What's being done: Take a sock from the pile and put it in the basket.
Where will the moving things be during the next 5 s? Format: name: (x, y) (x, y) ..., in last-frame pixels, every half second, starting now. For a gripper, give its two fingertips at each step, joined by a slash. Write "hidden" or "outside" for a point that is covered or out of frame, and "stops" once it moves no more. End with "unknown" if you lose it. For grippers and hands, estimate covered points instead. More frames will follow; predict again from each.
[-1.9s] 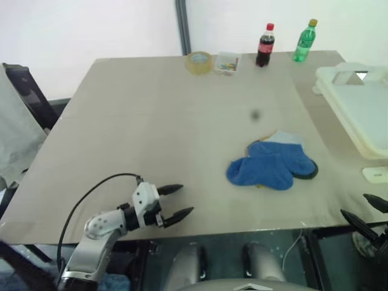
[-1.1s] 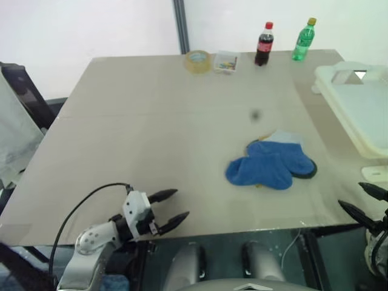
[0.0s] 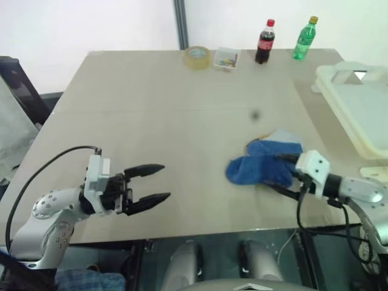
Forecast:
blue sock: (260, 172) (240, 171) (221, 170) (203, 172) stops
blue sock: (283, 156) (283, 156) (283, 156) (283, 156) (283, 156) (280, 155) (269, 150) (241, 145) (203, 144) (197, 142) (196, 142)
left gripper: (165, 167)/(171, 193) (168, 163)/(174, 190) (171, 160)/(177, 187) (172, 158)/(179, 185) (170, 160)/(176, 187) (171, 159)/(176, 186) (171, 160)/(176, 188) (168, 163)/(174, 190) (161, 166)/(169, 192) (144, 142)/(158, 161) (154, 136)/(167, 151)
right gripper: (263, 182)/(275, 156) (241, 178)/(249, 159) (219, 173)/(223, 161) (201, 173)/(202, 168) (220, 174)/(227, 158) (248, 160)/(256, 145) (247, 146)/(252, 138) (222, 141)/(224, 138) (183, 145)/(186, 142) (206, 142)/(217, 128) (217, 144)/(227, 134)

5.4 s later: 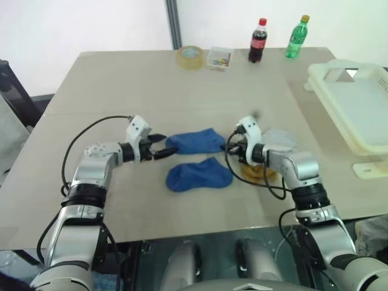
blue sock: (196, 142) (196, 142) (196, 139) (200, 155) (202, 172) (202, 173) stops
left gripper: (167, 137)/(178, 149) (170, 141)/(175, 147) (167, 142)/(169, 145) (166, 163)/(168, 165) (170, 177)/(171, 179) (171, 178)/(172, 180) (172, 178)/(173, 180) (171, 176)/(174, 179) (168, 171)/(176, 177) (173, 168)/(179, 173) (194, 169)/(195, 170)
right gripper: (220, 147)/(227, 143) (220, 147)/(224, 144) (225, 143)/(227, 141) (232, 155)/(234, 153) (234, 173)/(236, 170) (234, 175)/(235, 173) (229, 171)/(234, 166) (216, 169)/(223, 160) (207, 179)/(213, 169) stops

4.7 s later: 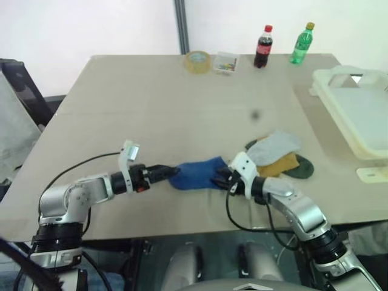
blue sock: (203, 175) (207, 174) (216, 171) (223, 169) (226, 169) (228, 169) (225, 169) (222, 170) (222, 168) (222, 168) (233, 162)
blue sock: (202, 173) (207, 172) (215, 169) (222, 167) (225, 166) (228, 167) (225, 166) (222, 167) (222, 166) (222, 166) (233, 160)
left gripper: (178, 169)/(180, 170) (204, 169)/(205, 170) (209, 156)/(212, 166) (213, 147)/(218, 162) (217, 148)/(222, 162) (223, 152)/(226, 163) (217, 155)/(222, 165) (213, 157)/(217, 167) (212, 157)/(215, 168) (211, 157)/(214, 168) (210, 153)/(215, 164)
right gripper: (210, 179)/(216, 170) (210, 179)/(216, 170) (212, 179)/(218, 170) (219, 177)/(223, 169) (232, 175)/(234, 168) (233, 174)/(235, 171) (227, 170)/(230, 167) (220, 173)/(222, 170) (223, 168)/(225, 166) (222, 168)/(223, 165) (231, 163)/(233, 160)

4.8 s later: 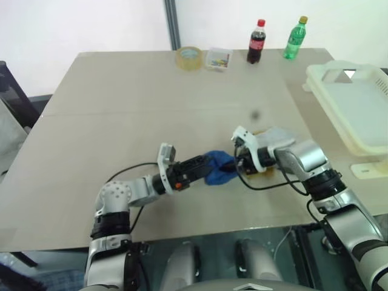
blue sock: (221, 169) (251, 152) (280, 135) (321, 112) (365, 102) (374, 106) (376, 105) (378, 101) (373, 106) (369, 111) (367, 110)
blue sock: (221, 167) (250, 150) (280, 133) (320, 110) (365, 100) (373, 104) (376, 103) (378, 99) (373, 104) (369, 109) (367, 107)
left gripper: (210, 158)/(214, 168) (209, 146)/(216, 159) (208, 135)/(219, 151) (214, 119)/(228, 139) (235, 106)/(246, 135) (239, 104)/(250, 135) (238, 106)/(250, 137) (238, 108)/(249, 139) (237, 109)/(248, 139) (236, 110)/(247, 140) (231, 117)/(242, 145)
right gripper: (219, 169)/(221, 166) (249, 154)/(251, 151) (279, 138)/(281, 135) (320, 119)/(322, 115) (370, 106)/(372, 103) (378, 109)/(380, 106) (381, 107)/(383, 104) (383, 104)/(385, 101) (382, 107)/(381, 93) (386, 114)/(382, 94) outside

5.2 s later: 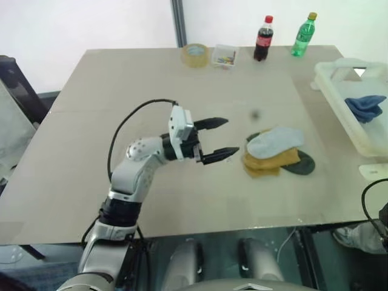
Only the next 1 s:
left gripper: (229, 121)/(239, 148) (200, 159)/(215, 181) (176, 187)/(195, 204)
right gripper: outside (311, 149)/(312, 147) (315, 195)/(331, 185)

